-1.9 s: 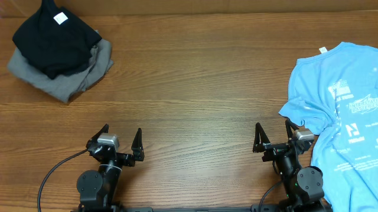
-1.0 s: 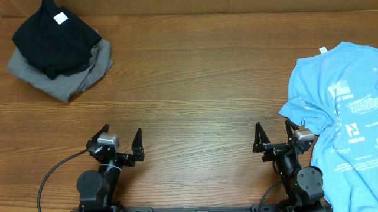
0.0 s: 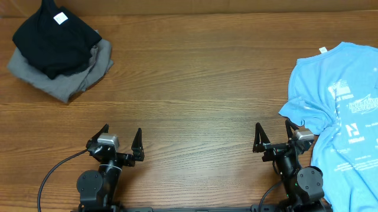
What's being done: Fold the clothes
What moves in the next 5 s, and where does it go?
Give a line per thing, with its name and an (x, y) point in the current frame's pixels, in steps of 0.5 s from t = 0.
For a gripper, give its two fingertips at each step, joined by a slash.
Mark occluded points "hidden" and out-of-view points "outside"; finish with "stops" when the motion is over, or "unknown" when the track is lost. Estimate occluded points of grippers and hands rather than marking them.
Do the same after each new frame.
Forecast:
robot's left gripper: (109, 126)/(139, 129) (109, 126)/(139, 129) (109, 126)/(139, 129) (109, 126)/(139, 129) (109, 126)/(139, 129) (109, 126)/(139, 129) (112, 122)/(141, 128) (96, 108)/(130, 109) (103, 83)/(136, 83) (109, 87)/(141, 88) (109, 88)/(141, 90)
robot's right gripper: (258, 124)/(286, 121) (258, 124)/(286, 121) (258, 124)/(286, 121) (258, 124)/(286, 121) (258, 124)/(286, 121) (254, 126)/(281, 121) (252, 127)/(279, 119) (251, 107)/(282, 106) (274, 83)/(298, 95) (286, 90)/(300, 98) (274, 94)/(285, 98)

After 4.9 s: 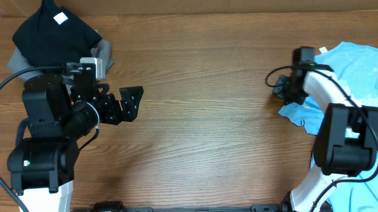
light blue printed T-shirt: (347, 117) (347, 117) (339, 115) (316, 119) (286, 131) (272, 138) (272, 138) (272, 138) (236, 123) (210, 111) (209, 110)
robot's left gripper: (110, 88)/(141, 90) (102, 93)/(136, 94) (98, 93)/(132, 93) (94, 94)/(129, 94) (85, 89)/(123, 88) (156, 84)/(183, 96) (189, 101)/(204, 111) (199, 110)/(200, 110) (146, 93)/(146, 93) (106, 83)/(121, 81) (100, 76)/(119, 74)
robot's right gripper: (281, 96)/(282, 96) (281, 103)/(296, 110) (263, 105)/(263, 105) (228, 103)/(228, 103) (170, 144)/(179, 139) (236, 76)/(251, 78) (275, 87)/(294, 93) (275, 87)/(295, 94) (281, 95)/(301, 105) (299, 105)/(316, 120) (309, 124)/(323, 139)

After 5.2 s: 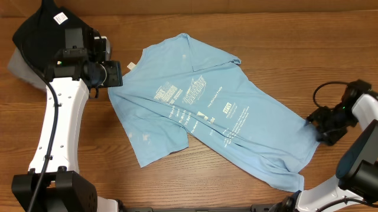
light blue printed T-shirt: (209, 110) (236, 103) (259, 96) (260, 95) (255, 96) (228, 104) (221, 106) (220, 107) (224, 108) (229, 110) (230, 110)
robot's left gripper: (101, 78)/(120, 76) (101, 78)/(120, 76) (105, 81)/(125, 79) (148, 109)/(163, 111) (173, 126)/(179, 127) (132, 129)/(132, 129) (122, 127)/(133, 125) (115, 106)/(130, 104) (114, 109)/(129, 107) (120, 116)/(134, 113) (129, 148)/(144, 145)
robot's right gripper: (306, 125)/(318, 140) (321, 101)/(321, 101) (372, 22)/outside (360, 42)/(376, 71) (340, 52)/(358, 79) (331, 63)/(352, 89) (298, 103)/(319, 124) (297, 150)/(306, 167) (323, 167)/(323, 167) (334, 147)/(339, 168) (328, 142)/(333, 165)

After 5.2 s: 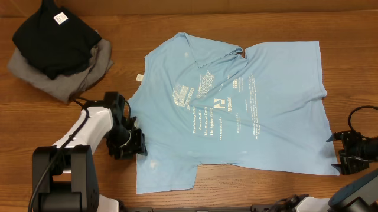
light blue printed T-shirt: (230, 110) (230, 110) (230, 110) (230, 110) (230, 110) (231, 108) (234, 99) (236, 92) stops
robot's left gripper: (133, 158)/(146, 155) (143, 158)/(143, 158) (144, 157)/(144, 157) (144, 158)/(144, 158) (144, 157)/(144, 157) (142, 155)/(142, 155) (132, 142)/(132, 142) (136, 98)/(137, 98) (133, 92)/(147, 88) (128, 109)/(145, 105) (135, 116)/(140, 115)
robot's right gripper: (328, 142)/(334, 164) (327, 141)/(333, 164) (318, 160)/(323, 182) (324, 166)/(326, 175) (326, 170)/(326, 170) (340, 164)/(340, 164) (348, 157)/(348, 157) (343, 123)/(343, 123) (334, 91)/(336, 108) (321, 118)/(327, 137) (319, 124)/(326, 143)

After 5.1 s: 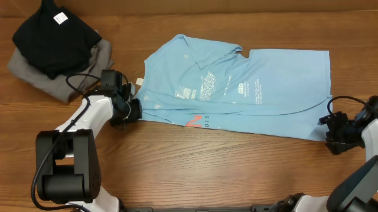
light blue printed T-shirt: (236, 92) (212, 100) (207, 105) (209, 108) stops
robot's left gripper: (136, 117)/(136, 117) (101, 130)/(101, 130) (98, 132)/(99, 131) (104, 105)/(109, 103) (156, 71)/(168, 74) (166, 70)/(176, 72) (168, 72)/(175, 73) (171, 68)/(172, 68) (168, 59)/(168, 59) (166, 54)/(166, 54) (162, 56)/(162, 56)
robot's right gripper: (319, 124)/(326, 143) (311, 129)/(319, 148) (295, 147)/(295, 147) (310, 138)/(322, 156) (315, 91)/(324, 108) (307, 91)/(319, 107) (308, 91)/(320, 107) (313, 83)/(325, 98) (323, 69)/(336, 85) (314, 74)/(325, 87) (300, 68)/(309, 76)

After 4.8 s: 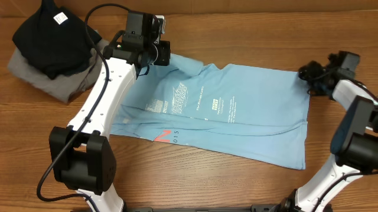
light blue printed T-shirt: (209, 108) (209, 108) (209, 108) (210, 112) (204, 119) (199, 122) (198, 122) stops
robot's left gripper: (164, 52)/(164, 52) (162, 58)/(162, 58) (161, 59)/(161, 59) (143, 74)/(143, 74) (112, 98)/(112, 98) (108, 102)/(108, 102) (98, 104)/(116, 101) stops
robot's right gripper: (300, 69)/(310, 79) (304, 68)/(313, 77) (305, 75)/(305, 75) (317, 83)/(317, 83) (317, 125)/(317, 125) (319, 138)/(322, 140) (307, 125)/(330, 142) (295, 132)/(312, 152) (298, 148)/(298, 148) (298, 132)/(298, 132) (251, 132)/(266, 136)

